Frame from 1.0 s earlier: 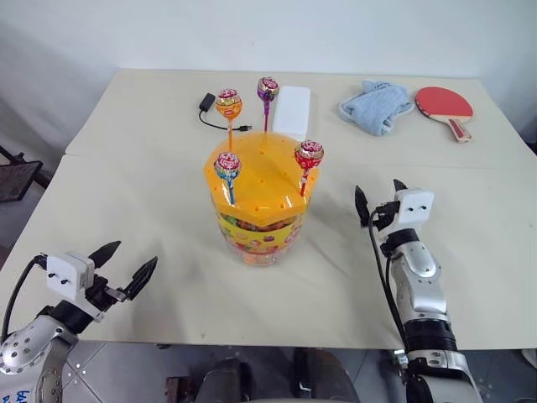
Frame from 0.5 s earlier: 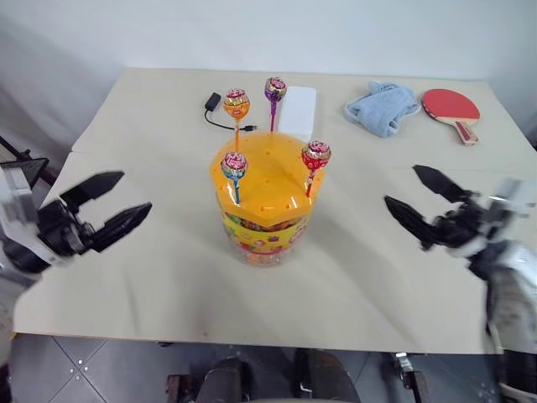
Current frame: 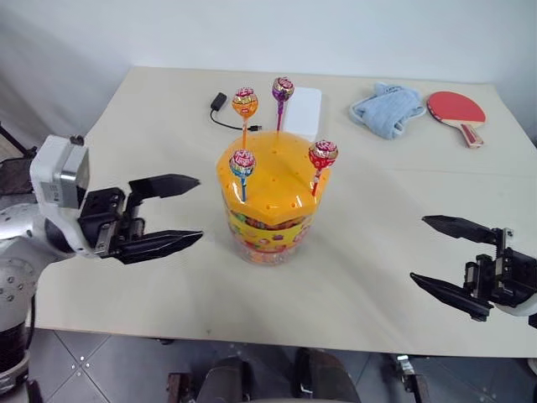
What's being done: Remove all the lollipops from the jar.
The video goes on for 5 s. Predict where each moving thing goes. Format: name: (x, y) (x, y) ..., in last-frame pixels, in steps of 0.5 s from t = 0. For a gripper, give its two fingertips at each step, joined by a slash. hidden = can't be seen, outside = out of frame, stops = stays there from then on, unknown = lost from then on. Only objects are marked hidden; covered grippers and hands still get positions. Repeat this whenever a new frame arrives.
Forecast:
blue lollipop: (243, 170) (245, 169) (203, 161) (130, 179) (120, 249) (128, 249) (136, 235) (136, 234) (134, 235) (133, 235) (130, 237)
orange lollipop: (245, 111) (246, 111) (244, 112) (232, 113) (234, 116) (236, 115) (253, 112) (244, 99) (174, 93) (67, 253) (76, 260)
red lollipop: (322, 161) (326, 160) (324, 163) (315, 167) (316, 168) (319, 169) (331, 168) (331, 165) (325, 164) (327, 165) (321, 166)
left gripper: (201, 182)/(203, 233) (245, 174)/(259, 212) (218, 173)/(221, 181) (147, 192)/(149, 196) (124, 259)/(126, 261) (60, 246)/(82, 256) (231, 118)/(236, 158) (253, 109)/(256, 129) (186, 111)/(188, 115) (77, 254)/(79, 259) (108, 223)/(115, 241)
right gripper: (422, 218)/(410, 274) (415, 207)/(404, 268) (407, 198)/(399, 272) (399, 199)/(393, 273) (379, 210)/(373, 274) (409, 196)/(395, 256) (449, 160)/(428, 228) (448, 181)/(426, 242) (429, 180)/(411, 242) (379, 190)/(373, 252) (354, 180)/(347, 239)

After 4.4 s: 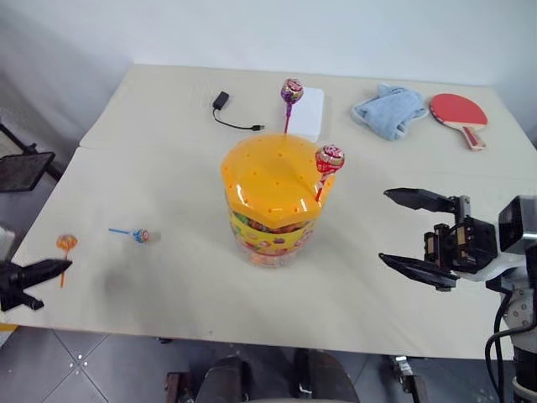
blue lollipop: (133, 234) (130, 237) (127, 239) (126, 241) (126, 241) (126, 240) (129, 239) (123, 240) stops
orange lollipop: (65, 252) (74, 258) (84, 265) (90, 268) (90, 267) (91, 267) (93, 265) (89, 268) stops
red lollipop: (328, 165) (322, 166) (316, 166) (322, 170) (370, 194) (418, 218) (422, 227) (419, 226) stops
purple lollipop: (291, 98) (285, 98) (279, 98) (276, 98) (274, 96) (273, 94) (277, 95) (272, 96) (266, 95) (305, 126) (375, 176)
left gripper: (71, 260)/(72, 263) (102, 229)/(108, 245) (133, 198)/(143, 227) (163, 174)/(176, 214) (175, 173)/(185, 212) (187, 172)/(195, 209) (187, 171)/(194, 208) (174, 160)/(185, 195) (152, 165)/(166, 196) (159, 172)/(171, 204) (178, 181)/(186, 216)
right gripper: (383, 192)/(378, 254) (359, 182)/(352, 241) (334, 172)/(326, 229) (326, 170)/(316, 219) (373, 197)/(366, 225) (419, 224)/(415, 231) (447, 225)/(425, 242) (353, 125)/(335, 154) (275, 102)/(262, 120) (301, 136)/(295, 143) (373, 184)/(368, 189)

